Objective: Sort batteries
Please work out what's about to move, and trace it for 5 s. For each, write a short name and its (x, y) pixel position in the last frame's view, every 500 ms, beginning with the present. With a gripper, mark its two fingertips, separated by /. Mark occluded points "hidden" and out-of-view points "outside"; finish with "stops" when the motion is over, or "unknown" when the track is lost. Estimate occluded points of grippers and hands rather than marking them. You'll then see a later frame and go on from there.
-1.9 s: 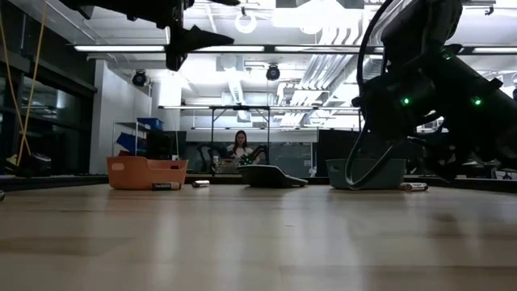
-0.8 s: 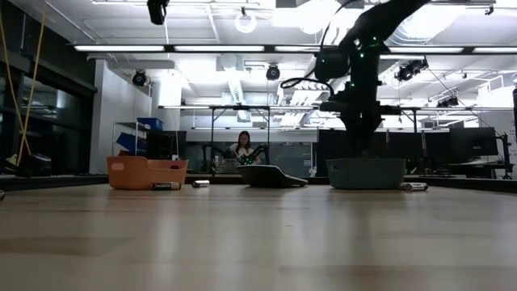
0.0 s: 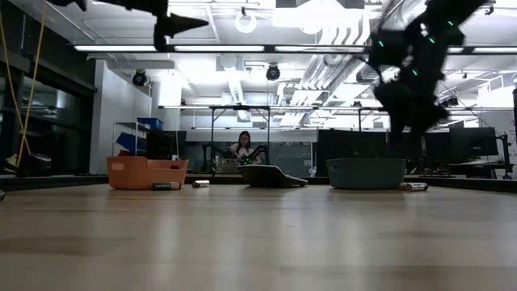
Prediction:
silver battery: (416, 187) (416, 187) (416, 187) (419, 187) (423, 187) (393, 178) (231, 130) (163, 141) hidden hidden hidden
robot's left gripper: (209, 23)/outside (227, 33)/(229, 7) (228, 29)/(229, 2) (228, 29)/(229, 2) (228, 30)/(229, 3) outside outside outside outside outside (221, 67)/(225, 50)
robot's right gripper: (391, 143)/(405, 148) (416, 178)/(439, 178) (413, 182)/(437, 184) (420, 190)/(446, 193) (428, 191)/(453, 194) (403, 181)/(406, 182) (234, 124)/(236, 127) (152, 135)/(154, 138) (156, 131)/(169, 146) (246, 102)/(257, 106) (319, 96)/(332, 104)

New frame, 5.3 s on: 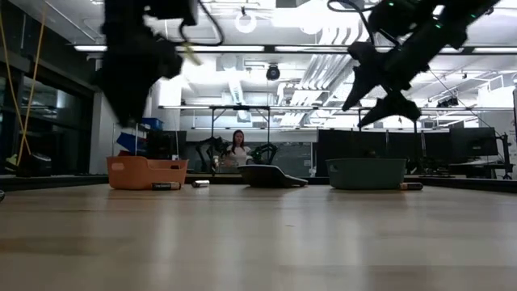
black and copper battery: (0, 196) (0, 196) (0, 196) hidden hidden hidden (170, 144) (293, 122) (343, 125) hidden hidden
robot's left gripper: (125, 126)/(137, 123) (13, 151)/(34, 156) outside/(12, 187) outside outside/(7, 208) outside/(0, 217) (196, 132)/(198, 131) (300, 120)/(302, 118) (353, 125)/(359, 120) (306, 100)/(317, 88) (156, 112)/(165, 97)
robot's right gripper: (342, 110)/(356, 124) (332, 102)/(345, 119) (333, 103)/(345, 120) (333, 103)/(345, 119) (333, 103)/(345, 120) (338, 109)/(351, 125) (332, 61)/(340, 82) (331, 27)/(335, 49) (332, 26)/(336, 48) (332, 19)/(336, 40) (331, 27)/(335, 48)

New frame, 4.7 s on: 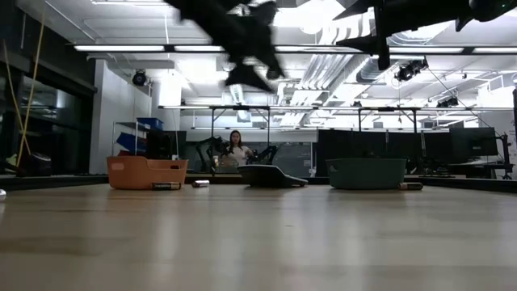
silver battery: (0, 196) (0, 196) (0, 196) (0, 196) (0, 196) (19, 196) (93, 196) (169, 195) (234, 194) (290, 193) (338, 192)
black and copper battery: hidden hidden hidden hidden hidden hidden (57, 197) (115, 196) (162, 196) (173, 195) (164, 194)
robot's left gripper: (276, 92)/(287, 79) (48, 130)/(40, 119) outside outside outside outside (42, 160)/(42, 160) (112, 151)/(132, 145) (140, 199)/(182, 189) (138, 214)/(165, 212) (154, 211)/(167, 211)
robot's right gripper: (331, 21)/(335, 42) (331, 28)/(335, 49) (331, 29)/(336, 50) (331, 30)/(336, 51) (331, 34)/(337, 55) (331, 36)/(337, 56) (331, 36)/(337, 57) (337, 61)/(345, 80) stops

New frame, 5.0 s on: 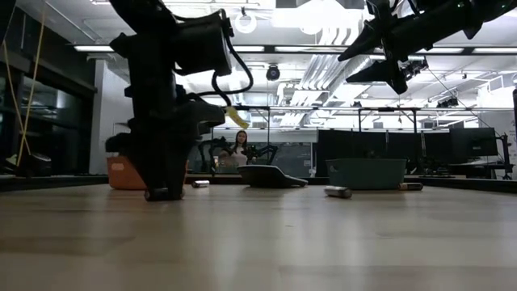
silver battery: (338, 192) (378, 191) (414, 189) (441, 188) (464, 188) (482, 188) (489, 188) stops
black and copper battery: (164, 194) (192, 164) (302, 137) hidden hidden hidden hidden hidden hidden hidden hidden
black and copper battery: (411, 186) (411, 186) (411, 186) (411, 186) (411, 186) (411, 186) (411, 186) (411, 186) (411, 186) (397, 176) (378, 164)
robot's left gripper: (154, 211)/(167, 211) (197, 171)/(199, 171) (306, 133)/(308, 132) (350, 123)/(360, 119) (265, 137)/(277, 132) (189, 117)/(201, 111) (180, 53)/(191, 42) (199, 45)/(208, 30) stops
robot's right gripper: (338, 61)/(345, 80) (335, 51)/(341, 72) outside outside outside (334, 36)/(340, 56) (397, 107)/(414, 126) (404, 162)/(421, 161) (401, 183)/(412, 179) (408, 184)/(407, 181) (422, 200)/(421, 196)

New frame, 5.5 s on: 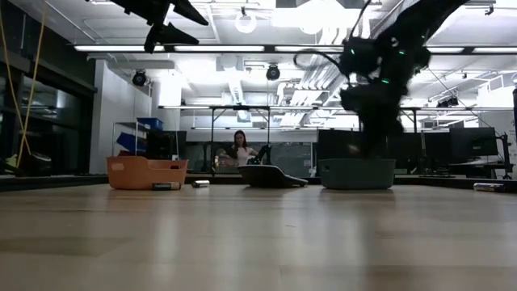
silver battery: hidden hidden hidden hidden hidden hidden hidden (296, 153) (174, 112) (161, 145) hidden
robot's left gripper: (199, 42)/(207, 26) (199, 42)/(207, 26) (199, 42)/(207, 26) (200, 40)/(208, 24) (200, 40)/(208, 24) (200, 40)/(208, 24) (200, 40)/(208, 24) (200, 40)/(208, 24) outside outside outside
robot's right gripper: (368, 160)/(369, 161) (353, 154)/(359, 155) (366, 91)/(371, 106) outside outside outside outside (267, 143)/(269, 143) (168, 95)/(170, 98) (173, 149)/(178, 153) (170, 123)/(181, 133)

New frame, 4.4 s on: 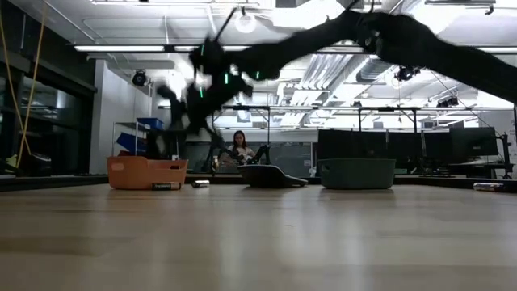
silver battery: (490, 188) (490, 188) (490, 188) (490, 188) (490, 188) (490, 188) (491, 189) (485, 190) (475, 190) (432, 176) (281, 123)
robot's right gripper: (161, 126)/(164, 129) (167, 128)/(177, 137) (244, 107)/(254, 111) (392, 131)/(406, 131) (474, 175)/(487, 166) (480, 194)/(490, 187) (470, 194)/(482, 195) (480, 190)/(494, 191) (498, 205)/(509, 202) (452, 191)/(453, 191) (250, 124)/(252, 127)

